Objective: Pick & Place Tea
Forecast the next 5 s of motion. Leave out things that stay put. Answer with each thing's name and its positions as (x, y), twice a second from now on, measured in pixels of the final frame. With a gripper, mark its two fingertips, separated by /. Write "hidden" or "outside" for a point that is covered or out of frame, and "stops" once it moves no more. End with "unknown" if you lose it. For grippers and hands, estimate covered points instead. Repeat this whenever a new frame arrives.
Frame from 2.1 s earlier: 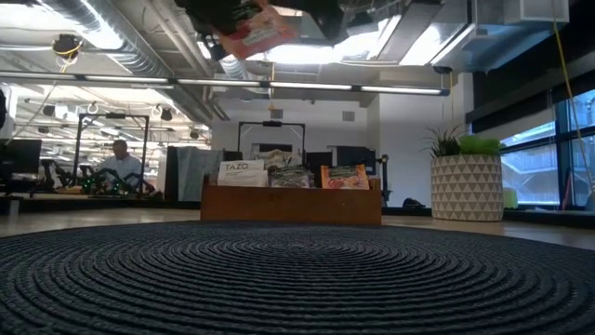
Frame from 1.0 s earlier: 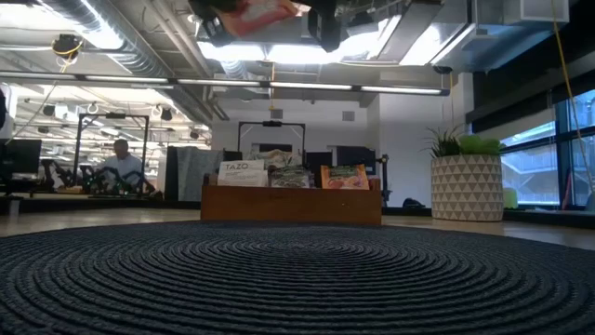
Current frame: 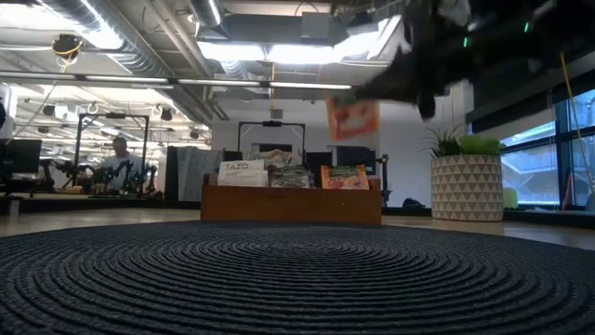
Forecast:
orange tea packet: (353, 116) (343, 165) (345, 185) (343, 191) (342, 185) stops
robot's left gripper: outside outside outside outside outside outside outside (232, 2)/(232, 0) stops
robot's right gripper: (356, 94)/(356, 94) (343, 148)/(344, 148) (346, 167)/(346, 167) (344, 176)/(344, 176) (342, 159)/(344, 161) (345, 100)/(346, 108) (333, 153)/(339, 157) (335, 174)/(340, 174) (331, 152)/(336, 152) (340, 168)/(345, 166) (339, 170)/(344, 168)

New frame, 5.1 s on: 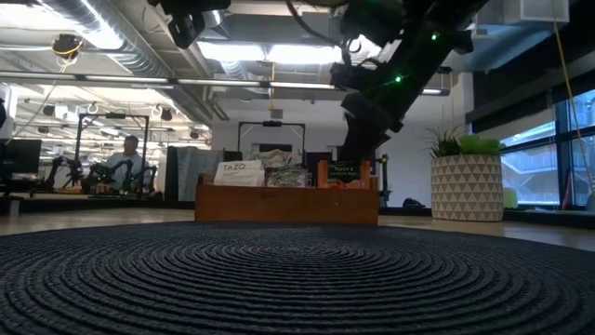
robot's left gripper: (231, 3)/(230, 2) (230, 4)/(230, 2) outside outside outside outside outside outside (213, 2)/(213, 1) (215, 5)/(214, 3) (176, 0)/outside
robot's right gripper: (339, 167)/(344, 166) (315, 132)/(323, 132) (290, 144)/(297, 146) (279, 172)/(285, 169) (280, 156)/(285, 152) (285, 173)/(289, 168) (281, 172)/(286, 167) (280, 155)/(285, 151) (329, 130)/(333, 126) (353, 174)/(358, 169) (397, 115)/(399, 117)

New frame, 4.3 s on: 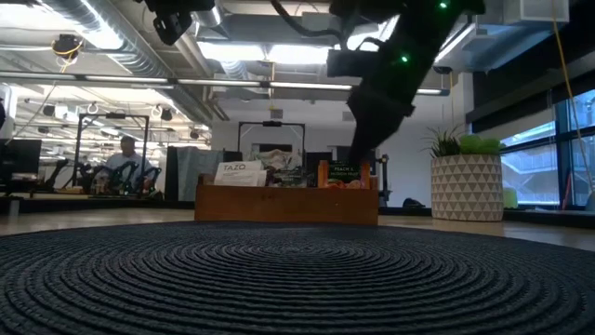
robot's left gripper: (215, 5)/(214, 3) (198, 11)/(198, 10) (157, 14)/(156, 12) (151, 29)/(150, 28) (148, 46)/(147, 45) (155, 74)/(155, 73) stops
robot's right gripper: (352, 161)/(356, 157) (351, 139)/(356, 137) (415, 72)/(420, 85) (450, 17)/(438, 40) (480, 12)/(463, 34) (480, 24)/(465, 43) (460, 58)/(453, 72) (477, 63)/(469, 75) (477, 72)/(469, 82) stops

